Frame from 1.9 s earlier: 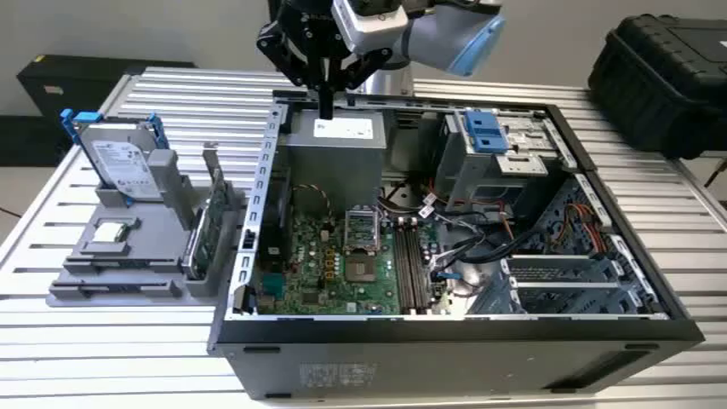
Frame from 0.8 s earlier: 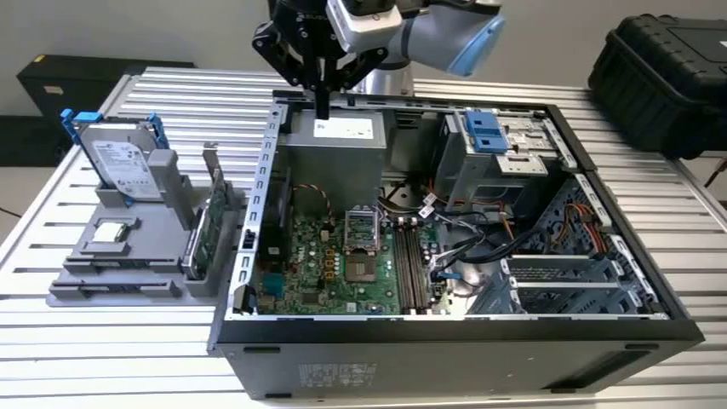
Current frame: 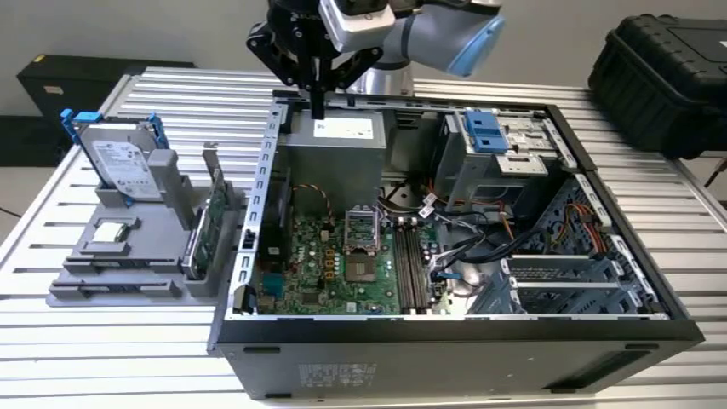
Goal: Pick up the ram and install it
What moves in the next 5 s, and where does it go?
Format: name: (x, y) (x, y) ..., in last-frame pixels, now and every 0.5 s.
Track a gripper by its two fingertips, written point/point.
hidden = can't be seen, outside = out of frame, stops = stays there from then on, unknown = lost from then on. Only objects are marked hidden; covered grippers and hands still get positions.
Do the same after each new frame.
gripper: (318, 115)/(318, 115) (315, 115)/(315, 115) (312, 115)/(312, 115) (308, 115)/(308, 115) (305, 114)/(305, 114) (302, 114)/(302, 114) (299, 114)/(299, 114) (297, 114)/(297, 114) (296, 114)/(296, 114) (294, 114)/(294, 114) (289, 114)/(289, 114)

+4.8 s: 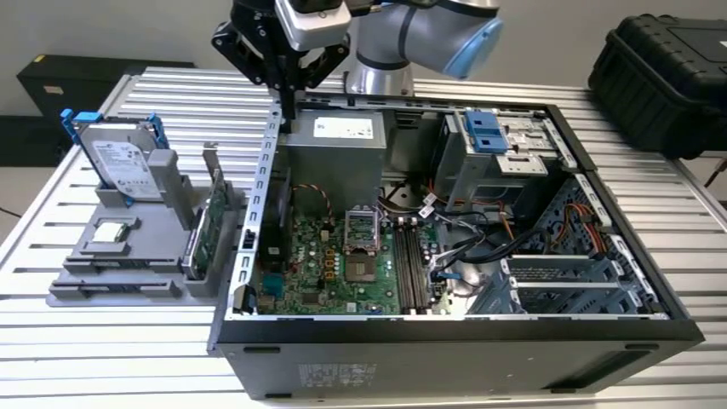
gripper: (290, 114)/(290, 114) (287, 114)/(287, 114) (285, 114)/(285, 114) (283, 114)/(283, 114) (282, 114)/(282, 114) (280, 114)/(280, 114) (277, 114)/(277, 114) (275, 114)/(274, 114) (272, 113)/(272, 113) stops

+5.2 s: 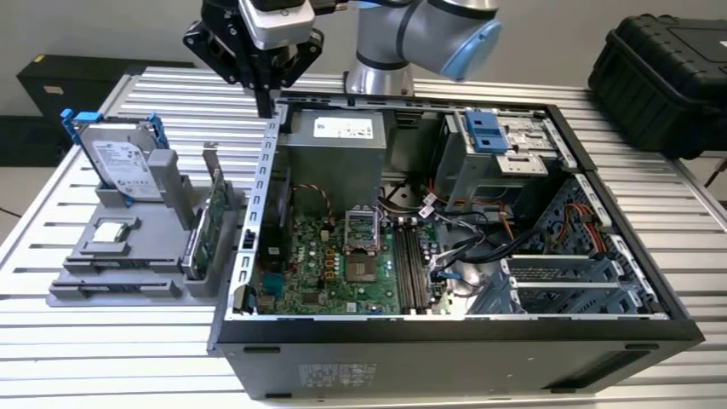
gripper: (267, 113)/(267, 113) (265, 113)/(265, 113) (261, 113)/(261, 113) (255, 113)/(255, 113) (249, 113)/(249, 113) (243, 113)/(243, 113) (237, 112)/(237, 112) (230, 112)/(230, 112) (224, 112)/(224, 112) (220, 112)/(220, 112) (217, 112)/(217, 112)

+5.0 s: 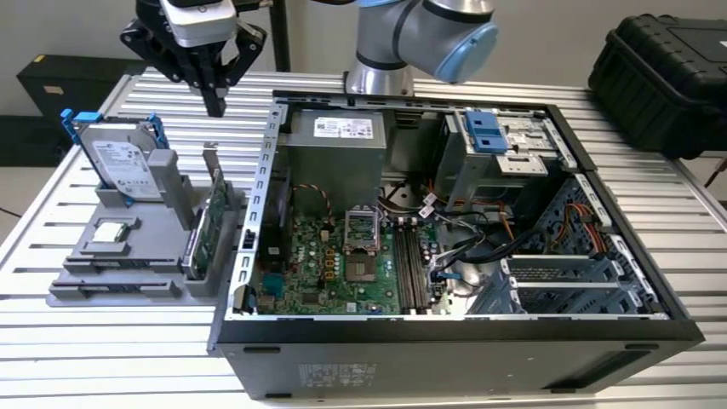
gripper: (217, 112)/(217, 112) (215, 112)/(215, 112) (212, 112)/(212, 112) (211, 112)/(211, 112) (209, 112)/(209, 112) (208, 112)/(208, 112) (206, 112)/(206, 112) (204, 112)/(204, 112) stops

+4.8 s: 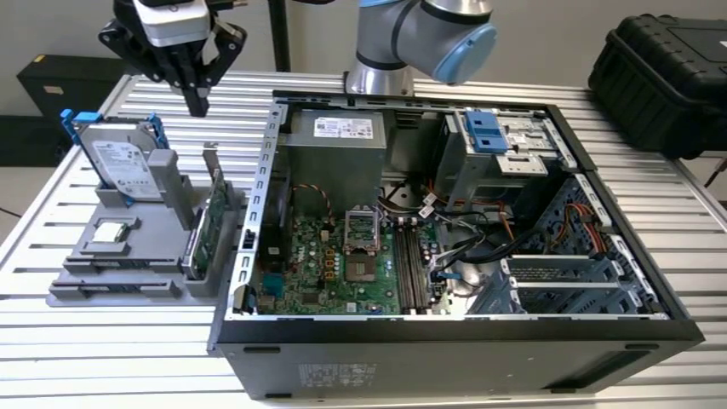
gripper: (200, 112)/(200, 112) (199, 112)/(199, 112) (198, 112)/(198, 112) (196, 112)/(196, 112) (194, 112)/(194, 112) (192, 112)/(192, 112) (191, 112)/(191, 112) (190, 112)/(190, 112) (188, 112)/(188, 112) (185, 112)/(185, 112) (181, 112)/(181, 112)

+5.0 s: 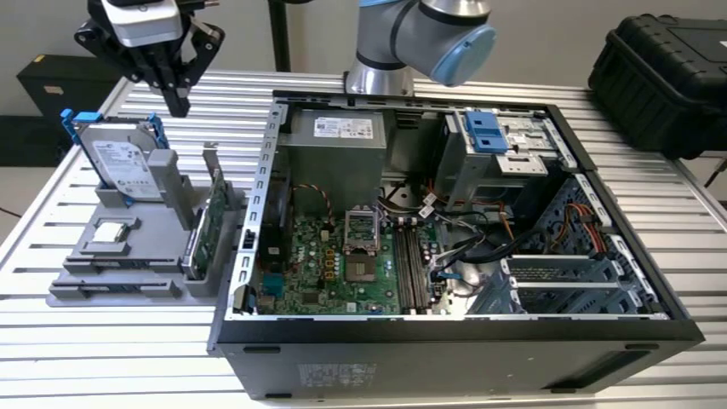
gripper: (181, 112)/(181, 112) (178, 112)/(178, 112) (175, 112)/(175, 112) (171, 112)/(171, 112) (164, 111)/(164, 111) (154, 111)/(154, 111) (145, 111)/(145, 111) (136, 111)/(136, 111) (127, 111)/(127, 111) (119, 111)/(119, 111) (112, 111)/(112, 111)

